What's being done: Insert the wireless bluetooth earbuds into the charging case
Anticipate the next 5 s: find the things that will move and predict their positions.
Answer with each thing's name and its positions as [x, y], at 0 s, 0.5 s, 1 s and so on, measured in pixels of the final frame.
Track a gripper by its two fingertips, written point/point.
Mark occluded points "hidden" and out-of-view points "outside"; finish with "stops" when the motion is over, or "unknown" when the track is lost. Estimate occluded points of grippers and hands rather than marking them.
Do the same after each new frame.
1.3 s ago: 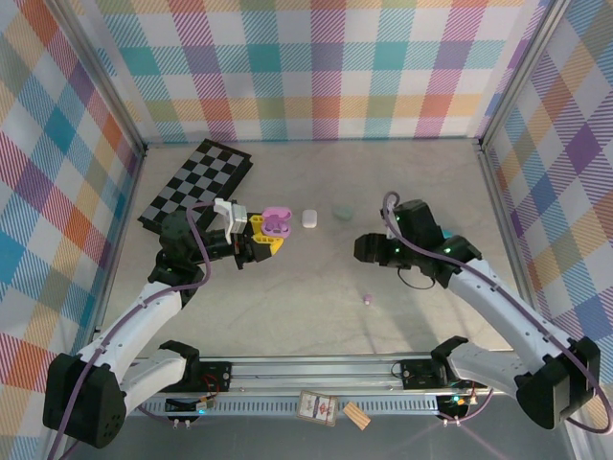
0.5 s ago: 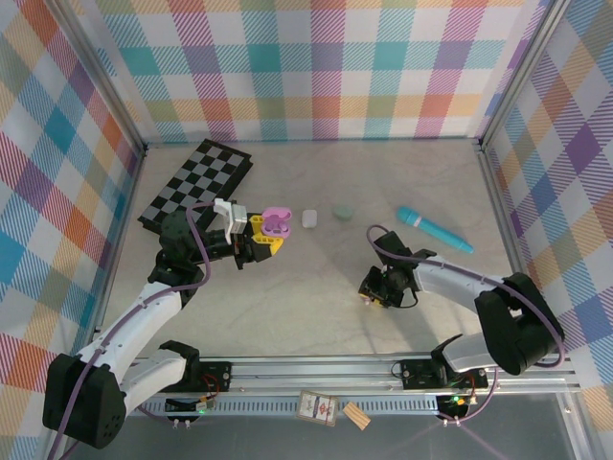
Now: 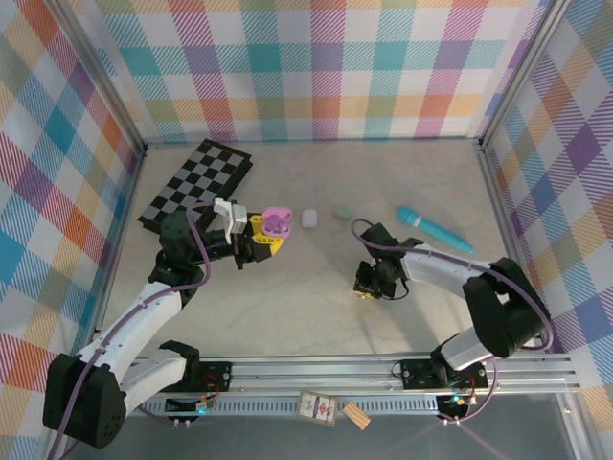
pink earbud: [367, 296] [366, 291] [365, 286] [364, 281] [365, 282] [366, 282] [360, 283] hidden hidden hidden hidden
robot's right gripper: [359, 291]/[363, 293] [350, 279]/[357, 280] [351, 280]/[360, 278] [361, 279]/[370, 276] [362, 279]/[372, 277] [364, 280]/[372, 278] [355, 276]/[364, 274] [346, 282]/[360, 277] [359, 284]/[372, 277] [353, 277]/[367, 271] [349, 279]/[359, 275]

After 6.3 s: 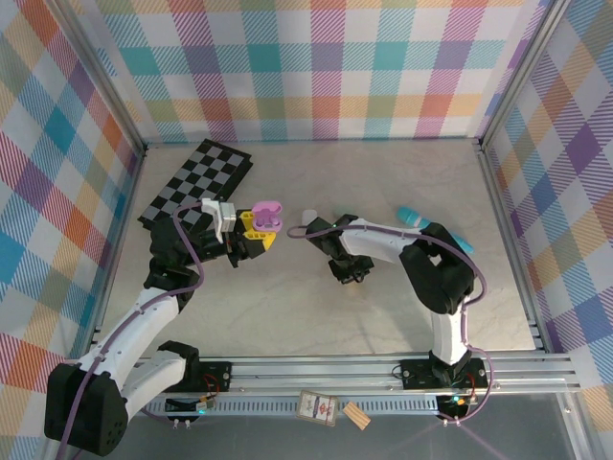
pink charging case: [267, 217] [273, 215] [295, 211] [302, 209] [310, 207] [314, 206] [314, 205] [314, 205] [314, 207] stops
robot's left gripper: [270, 220]/[274, 231] [276, 219]/[280, 230] [298, 215]/[304, 225] [312, 212]/[317, 223] [318, 209]/[323, 220] [317, 208]/[323, 218] [317, 208]/[322, 218] [318, 209]/[323, 221] [317, 212]/[322, 224] [316, 207]/[321, 219] [316, 204]/[321, 216]
robot's right gripper: [355, 276]/[360, 274] [343, 249]/[349, 248] [331, 227]/[335, 228] [318, 207]/[322, 208] [311, 207]/[315, 207] [308, 207]/[313, 208] [307, 206]/[315, 207] [318, 198]/[334, 199] [320, 194]/[340, 196] [324, 201]/[337, 209] [308, 201]/[311, 210]

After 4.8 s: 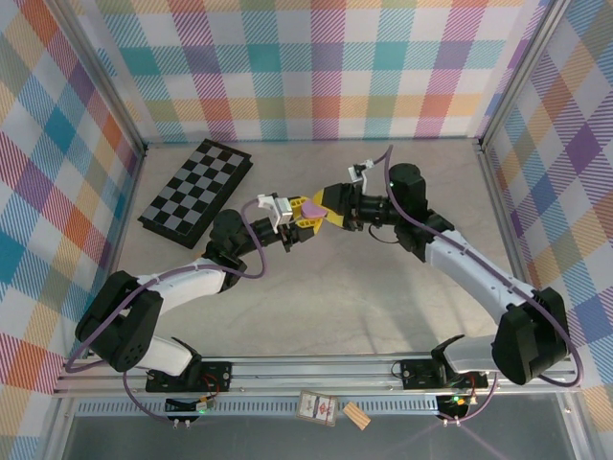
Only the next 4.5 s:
pink charging case: [313, 209] [317, 215] [321, 221] [326, 227] [334, 243] [342, 252] stops
robot's left gripper: [316, 206]/[322, 218] [314, 202]/[320, 214] [305, 200]/[320, 229] [285, 226]/[305, 256] [278, 242]/[298, 270] [250, 222]/[279, 242] [205, 230]/[238, 236] [202, 229]/[234, 230] [199, 224]/[230, 223] [199, 224]/[230, 223]
robot's right gripper: [313, 201]/[319, 212] [309, 202]/[310, 206] [311, 204]/[313, 208] [324, 222]/[330, 225] [333, 242]/[339, 245] [343, 234]/[366, 241] [391, 227]/[425, 226] [406, 226]/[438, 226] stops

